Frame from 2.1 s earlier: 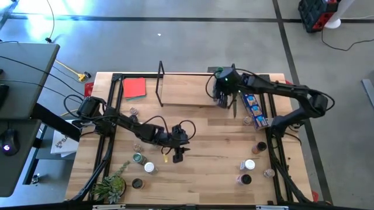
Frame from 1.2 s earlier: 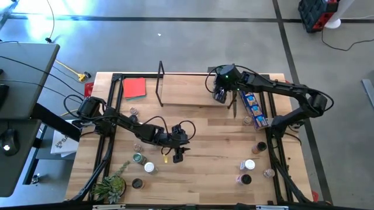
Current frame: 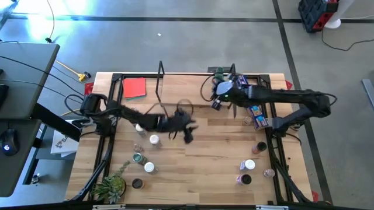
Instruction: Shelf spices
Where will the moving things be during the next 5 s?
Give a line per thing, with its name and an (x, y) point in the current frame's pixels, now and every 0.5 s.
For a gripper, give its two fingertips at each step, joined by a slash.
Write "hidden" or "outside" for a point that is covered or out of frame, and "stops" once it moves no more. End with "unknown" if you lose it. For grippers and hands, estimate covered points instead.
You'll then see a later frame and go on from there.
robot's left gripper: (197, 119)/(199, 123) (208, 93)/(208, 93) (212, 89)/(212, 89) (213, 88)/(213, 88) (212, 85)/(212, 85) (206, 88)/(206, 88) (185, 103)/(185, 103) (179, 109)/(179, 109) stops
robot's right gripper: (214, 89)/(216, 86) (225, 97)/(228, 95) (225, 101)/(227, 99) (225, 101)/(227, 99) (225, 101)/(227, 99) (217, 114)/(218, 110) (216, 105)/(216, 101) (214, 97)/(215, 94) (214, 100)/(215, 96) (214, 99)/(215, 96) (214, 95)/(214, 92)

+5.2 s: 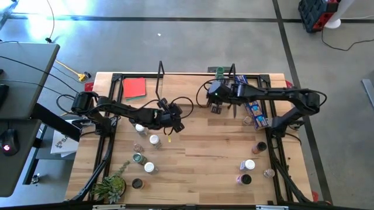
robot's left gripper: (179, 110)/(179, 110) (178, 115)/(178, 115) (172, 117)/(172, 117) (172, 118)/(172, 118) (172, 118)/(172, 118) (173, 118)/(173, 118) (169, 135)/(169, 135) (135, 159)/(132, 166) (130, 150)/(126, 158) (140, 149)/(133, 158) (145, 153)/(139, 163)
robot's right gripper: (211, 96)/(211, 93) (203, 117)/(204, 114) (197, 126)/(198, 123) (197, 127)/(198, 123) (199, 133)/(199, 130) (200, 138)/(200, 134) stops

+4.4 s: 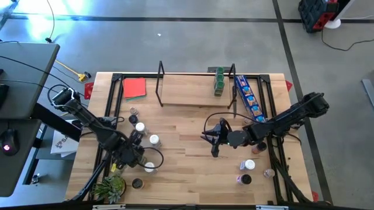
green-lidded spice jar: (140, 159) hidden hidden (163, 158) (179, 162) (196, 165) (198, 160) (200, 155) (202, 151) (206, 143) (207, 142)
robot's left gripper: (138, 146)/(132, 156) (144, 152)/(137, 162) (152, 157)/(147, 166) (167, 151)/(165, 159) (179, 157)/(177, 164) (194, 160)/(193, 168) (193, 161)/(194, 169) (196, 161)/(196, 169) (198, 153)/(199, 160) (201, 142)/(202, 150) (198, 146)/(199, 153)
robot's right gripper: (201, 136)/(201, 133) (201, 137)/(202, 133) (201, 137)/(202, 133) (201, 137)/(202, 134) (207, 138)/(208, 135) (212, 135)/(214, 132) (212, 173)/(212, 169) (202, 173)/(202, 169) (208, 151)/(208, 148) (214, 152)/(213, 148) (208, 145)/(207, 134)

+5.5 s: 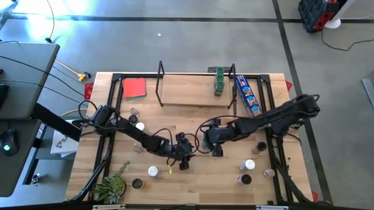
green-lidded spice jar: (207, 142) (208, 139) hidden hidden hidden hidden hidden hidden (220, 95) stops
robot's left gripper: (194, 147)/(195, 154) (194, 147)/(195, 154) (194, 147)/(196, 154) (194, 147)/(195, 155) (194, 147)/(195, 155) (194, 147)/(195, 155) (194, 147)/(195, 155) (194, 147)/(195, 155) (194, 147)/(195, 155) (184, 143)/(186, 152) (156, 139)/(159, 146)
robot's right gripper: (206, 145)/(206, 134) (205, 140)/(206, 132) (215, 106)/(216, 99) (217, 100)/(218, 93) (217, 98)/(218, 91) (217, 97)/(219, 90) (217, 98)/(218, 89) (218, 95)/(220, 86) (215, 103)/(217, 93) (207, 132)/(209, 121) (193, 151)/(194, 140)

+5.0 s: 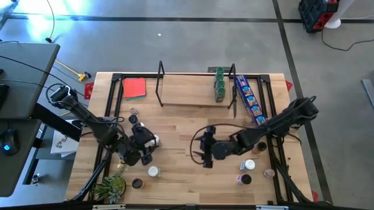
white-lidded spice jar: (155, 142) (155, 142) (156, 141) (156, 140) (157, 140) (157, 139) (158, 138) (164, 140) (181, 121) (200, 92) (203, 79)
robot's left gripper: (156, 139)/(159, 146) (155, 136)/(159, 142) (158, 134)/(161, 142) (158, 134)/(161, 144) (158, 133)/(161, 144) (154, 130)/(160, 139) (156, 131)/(161, 139) (162, 136)/(165, 143) (185, 117)/(187, 126) (205, 84)/(205, 92) (206, 72)/(206, 80)
robot's right gripper: (193, 151)/(194, 140) (187, 155)/(188, 144) (187, 155)/(188, 144) (187, 155)/(188, 144) (187, 155)/(188, 144) (187, 155)/(188, 144) (187, 155)/(188, 144) (194, 158)/(194, 147) (218, 150)/(221, 138) (221, 151)/(225, 139) (221, 148)/(226, 137)

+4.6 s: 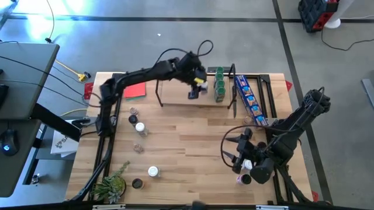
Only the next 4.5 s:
white-lidded spice jar: (203, 88) (203, 76) (207, 75) (207, 76) (208, 78) (208, 78) (209, 77) (211, 76) stops
robot's left gripper: (206, 81)/(206, 88) (207, 72)/(206, 79) (210, 70)/(209, 78) (211, 71)/(210, 78) (211, 70)/(211, 79) (212, 66)/(211, 77) (203, 75)/(202, 82) (205, 77)/(205, 79) (205, 75)/(205, 77) (197, 91)/(197, 91)
robot's right gripper: (221, 150)/(225, 139) (221, 146)/(226, 135) (222, 140)/(227, 130) (219, 139)/(225, 129) (219, 139)/(225, 130) (219, 139)/(225, 130) (222, 136)/(228, 127) stops

